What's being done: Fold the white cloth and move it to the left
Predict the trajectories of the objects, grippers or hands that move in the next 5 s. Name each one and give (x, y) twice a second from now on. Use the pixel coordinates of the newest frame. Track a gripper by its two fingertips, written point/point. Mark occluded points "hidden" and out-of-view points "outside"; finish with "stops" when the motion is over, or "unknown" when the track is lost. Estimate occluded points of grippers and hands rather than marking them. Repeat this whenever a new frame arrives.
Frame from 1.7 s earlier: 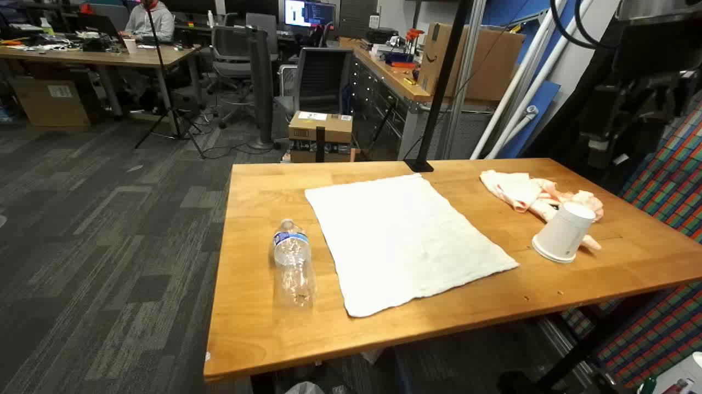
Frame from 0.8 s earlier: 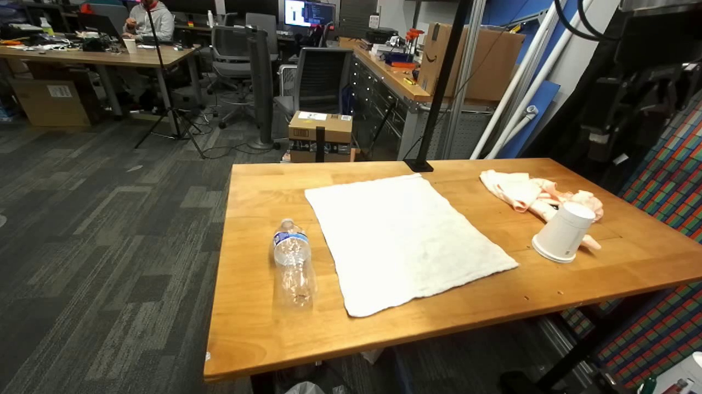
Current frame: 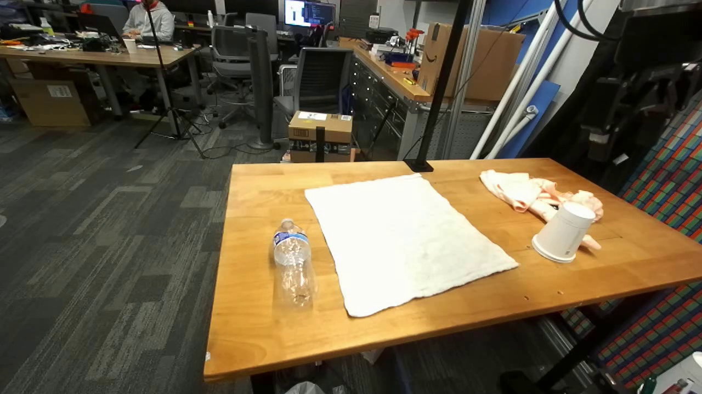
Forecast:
gripper: (645, 143)/(601, 158) (645, 143)/(601, 158) (645, 143)/(601, 158) (645, 143)/(601, 158) (645, 143)/(601, 158) (645, 143)/(601, 158) (645, 143)/(601, 158) (643, 146)/(599, 161) (547, 150)/(505, 159) (529, 163)/(490, 173) (548, 192)/(509, 204)

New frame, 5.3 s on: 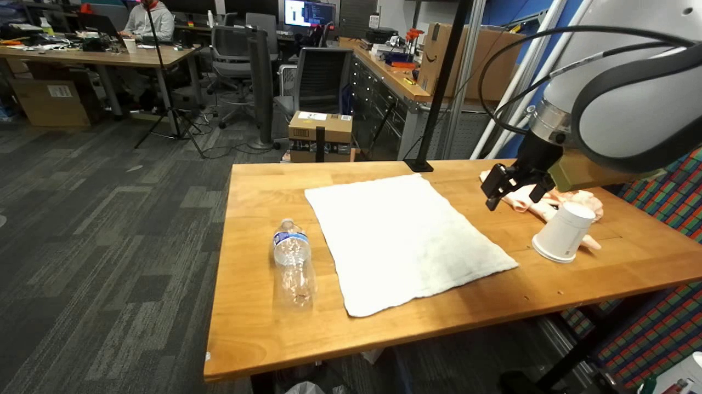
white cloth: (397, 240) (397, 240) (397, 240) (397, 240) (397, 240) (399, 239) (402, 239) (402, 239) (393, 231) (382, 223) (368, 217)
gripper: (532, 199)/(492, 207) (527, 212)/(487, 215) (523, 227)/(484, 228) (519, 258)/(480, 257) (519, 266)/(480, 266) (509, 267)/(482, 266) (498, 266)/(493, 266) (494, 262)/(490, 263) (468, 216)/(463, 218) (412, 180)/(408, 181) (359, 169)/(356, 170)

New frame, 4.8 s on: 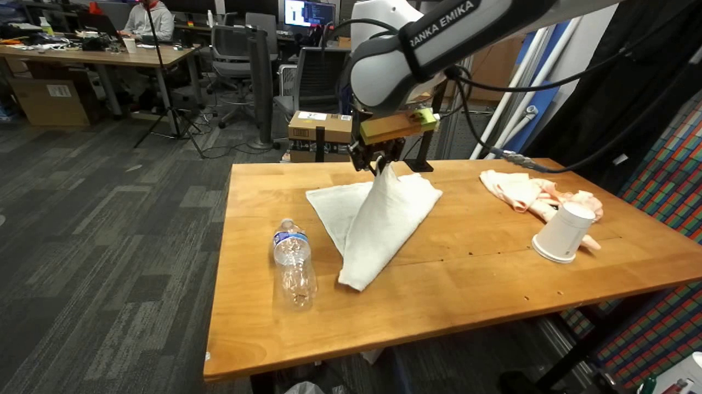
white cloth: (375, 219) (357, 214) (352, 215) stops
gripper: (379, 175)/(375, 176) (334, 161)/(330, 161) (325, 151)/(304, 156) (353, 131)/(319, 139) (383, 126)/(352, 131) (402, 138)/(372, 142) (418, 160)/(391, 162) (423, 179)/(396, 180) (409, 185)/(397, 186) (403, 174)/(402, 174) (403, 162)/(401, 162)

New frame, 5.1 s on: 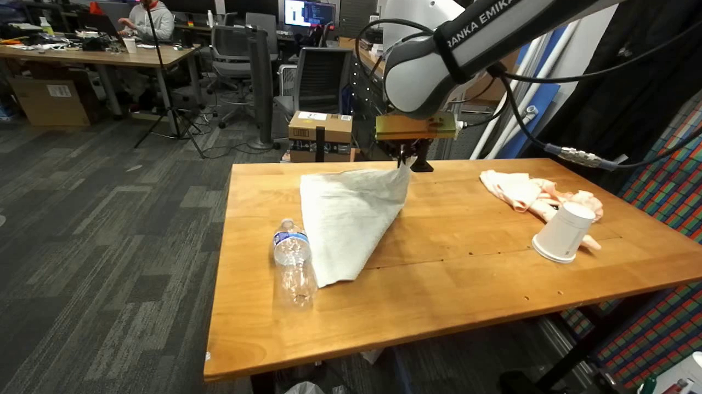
white cloth: (350, 216) (347, 225) (349, 223) (352, 222) (353, 221) (350, 221) (332, 228) (327, 232) (328, 234) (327, 239) (326, 244)
gripper: (402, 166)/(400, 166) (391, 191)/(389, 191) (384, 179)/(381, 180) (380, 160)/(377, 161) (380, 157)/(377, 159) (372, 155)/(370, 157) (322, 172)/(319, 174) (335, 170)/(332, 171) (357, 184)/(354, 184) (361, 191)/(359, 191) (382, 215)/(377, 215)

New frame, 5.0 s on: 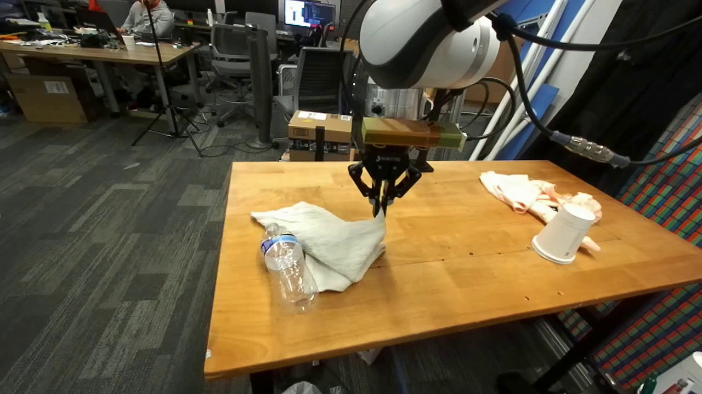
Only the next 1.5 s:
gripper: (382, 215)/(377, 215) (402, 220)/(372, 219) (418, 187)/(374, 183) (434, 173)/(389, 166)

